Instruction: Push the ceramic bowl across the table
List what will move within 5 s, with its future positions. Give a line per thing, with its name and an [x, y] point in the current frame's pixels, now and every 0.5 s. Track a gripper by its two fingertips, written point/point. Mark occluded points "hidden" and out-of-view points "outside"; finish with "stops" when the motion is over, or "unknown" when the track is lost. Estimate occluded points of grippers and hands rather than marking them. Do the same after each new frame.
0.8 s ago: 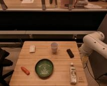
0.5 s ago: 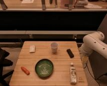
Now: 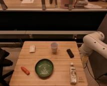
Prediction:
robot's right gripper: [83, 63]/[80, 51] [83, 63]/[80, 51] [83, 63]/[80, 51] [79, 66]/[75, 53] [77, 67]/[73, 55] [73, 69]/[69, 57] [71, 71]/[66, 59] [71, 72]/[66, 60] [70, 74]/[65, 62] [70, 76]/[65, 63] [69, 76]/[64, 64]

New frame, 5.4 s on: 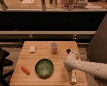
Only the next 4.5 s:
green ceramic bowl: [44, 68] [44, 68] [44, 68] [44, 68] [44, 68] [44, 68] [44, 68] [44, 68] [42, 68] [40, 68]
robot's right gripper: [69, 76]/[64, 65] [69, 77]/[64, 66] [67, 74]/[64, 69] [65, 73]/[65, 71] [64, 73]/[63, 72] [61, 73]/[61, 72] [58, 73]/[58, 72] [56, 73]/[56, 72] [54, 73]/[54, 72] [51, 72]/[51, 72]

